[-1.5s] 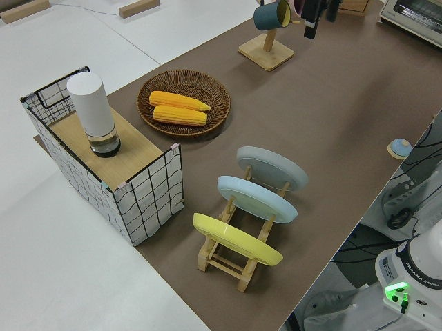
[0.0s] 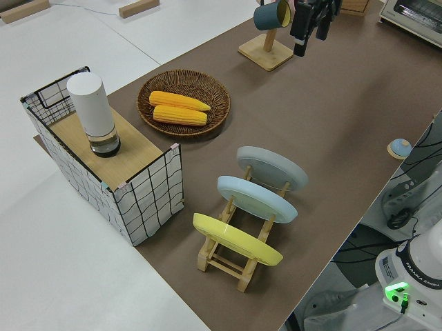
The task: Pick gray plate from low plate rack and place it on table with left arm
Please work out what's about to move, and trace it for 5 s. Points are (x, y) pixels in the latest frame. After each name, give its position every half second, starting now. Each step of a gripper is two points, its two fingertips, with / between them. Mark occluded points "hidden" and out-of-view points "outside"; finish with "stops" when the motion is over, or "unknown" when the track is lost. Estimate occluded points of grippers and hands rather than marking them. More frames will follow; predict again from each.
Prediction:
gray plate: (272, 169) (272, 169) (272, 169) (272, 169) (272, 169) (272, 169) (273, 167) (274, 165) (275, 161) (288, 140) (305, 113)
black robot gripper: (298, 55)/(320, 39) (284, 93)/(306, 73) (269, 130)/(291, 108) (266, 147)/(286, 126) (265, 161)/(281, 141) (263, 173)/(277, 155) (268, 169)/(273, 160) (270, 165)/(273, 159) (271, 161)/(275, 155) (285, 139)/(289, 132) (304, 110)/(307, 103)

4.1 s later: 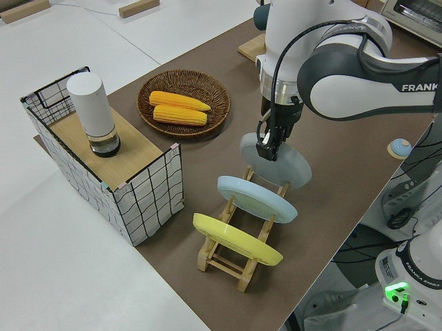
gray plate: (276, 161) (293, 133) (310, 106) (323, 85) (321, 91) (319, 98) (313, 108) (310, 111) (307, 114) (299, 125) (288, 142)
black robot gripper: (271, 160)/(275, 154) (290, 131)/(294, 125) (309, 102)/(312, 96) (323, 80)/(327, 74) (320, 87)/(323, 81) (317, 94)/(320, 88) (311, 104)/(314, 99) (308, 108)/(311, 103) (305, 111)/(308, 106) (301, 109)/(307, 100) (296, 98)/(309, 82)

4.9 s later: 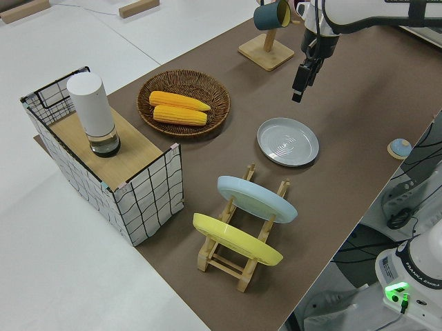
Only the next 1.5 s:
black robot gripper: (296, 101)/(309, 85) (294, 80)/(309, 63) (293, 58)/(309, 41) (291, 38)/(309, 20)

